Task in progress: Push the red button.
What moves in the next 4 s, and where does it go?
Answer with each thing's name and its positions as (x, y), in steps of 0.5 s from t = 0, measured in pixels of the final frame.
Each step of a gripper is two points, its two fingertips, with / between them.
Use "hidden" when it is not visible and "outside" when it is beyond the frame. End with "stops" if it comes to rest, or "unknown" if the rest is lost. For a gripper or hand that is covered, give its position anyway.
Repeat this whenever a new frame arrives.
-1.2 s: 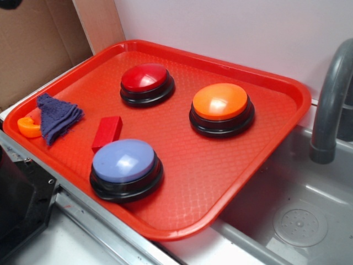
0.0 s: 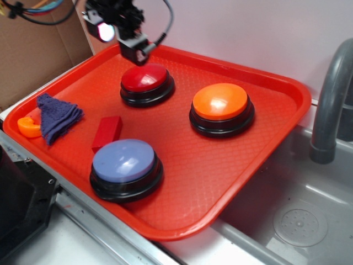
robot's right gripper: (109, 44)/(138, 61) (123, 61)/(150, 75) (130, 69)/(157, 82) (120, 60)/(148, 70) (116, 42)/(145, 51) (113, 31)/(143, 40) (111, 26)/(141, 34) (107, 20)/(138, 27) (104, 13)/(135, 20)

